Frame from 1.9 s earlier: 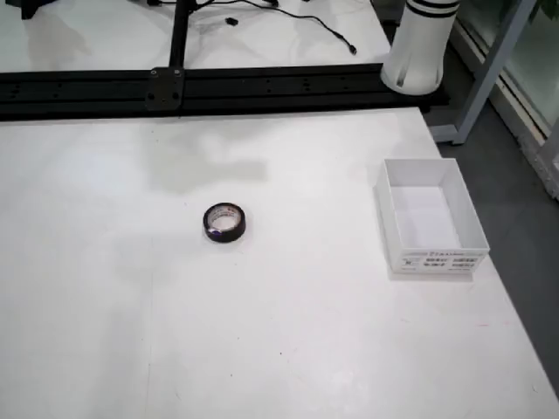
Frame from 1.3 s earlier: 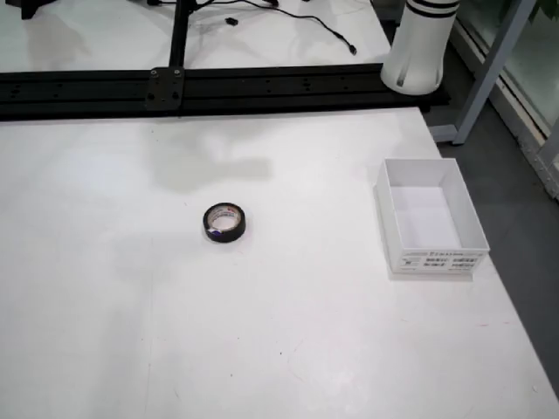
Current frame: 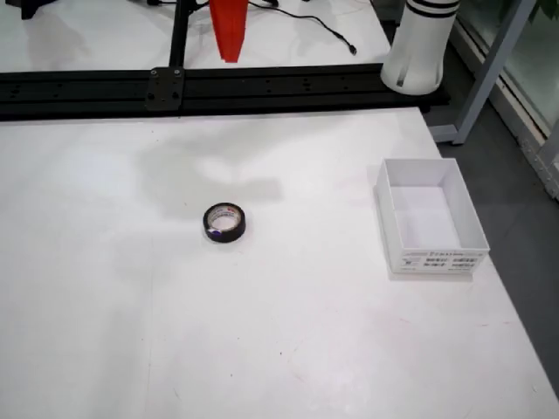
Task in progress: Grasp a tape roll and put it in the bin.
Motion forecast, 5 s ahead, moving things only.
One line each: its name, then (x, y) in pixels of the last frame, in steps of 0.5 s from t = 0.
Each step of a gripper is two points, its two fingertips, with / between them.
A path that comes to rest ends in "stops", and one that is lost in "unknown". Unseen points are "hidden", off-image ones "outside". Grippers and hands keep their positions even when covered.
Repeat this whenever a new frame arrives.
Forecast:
black tape roll: (224, 223) (224, 223) (224, 223) (224, 223) (224, 223) (224, 223) (224, 223) (224, 223) (225, 223) (230, 225) (233, 214)
robot gripper with red fingers: (231, 61)/(226, 58) (221, 114)/(218, 108) (223, 151)/(220, 142) (225, 163)/(222, 154) (223, 172)/(220, 162) (220, 182)/(219, 172) (222, 195)/(220, 183) (224, 207)/(221, 194) (226, 216)/(223, 205) (228, 217)/(226, 212) (231, 209)/(230, 203)

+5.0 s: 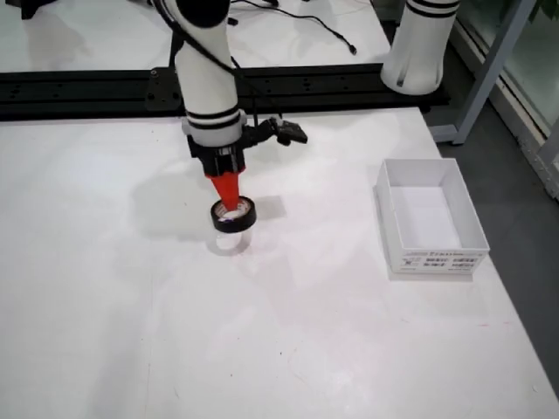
black tape roll: (233, 214) (261, 196) (345, 168) (424, 141) (451, 148) (447, 176) (431, 200) (418, 218) stops
robot gripper with red fingers: (231, 209)/(230, 203) (258, 191)/(254, 185) (337, 165)/(330, 160) (408, 139)/(399, 138) (436, 148)/(426, 149) (431, 175)/(424, 176) (426, 185)/(412, 184) (419, 186)/(403, 183) (411, 152)/(400, 149) (403, 118)/(396, 116) (340, 68)/(334, 67)

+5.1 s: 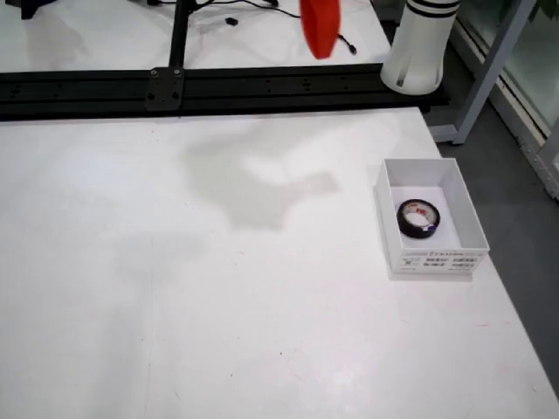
robot gripper with red fingers: (324, 57)/(319, 57) (237, 19)/(233, 20) outside outside outside outside (165, 15)/(161, 13) (158, 9)/(154, 7) outside (166, 13)/(161, 11) (166, 12)/(161, 10)

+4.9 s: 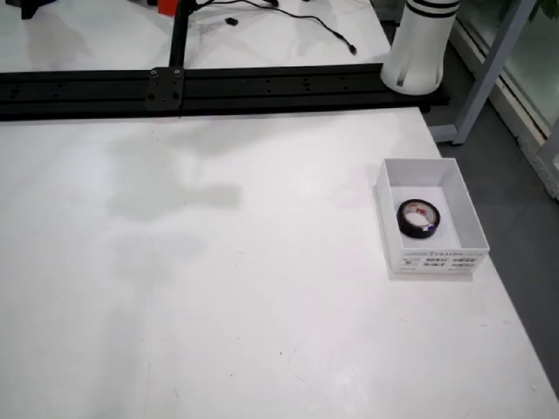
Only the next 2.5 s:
robot gripper with red fingers: (168, 14)/(163, 12) (157, 5)/(153, 4) (159, 6)/(155, 5) (168, 13)/(163, 11) (170, 6)/(166, 5) outside

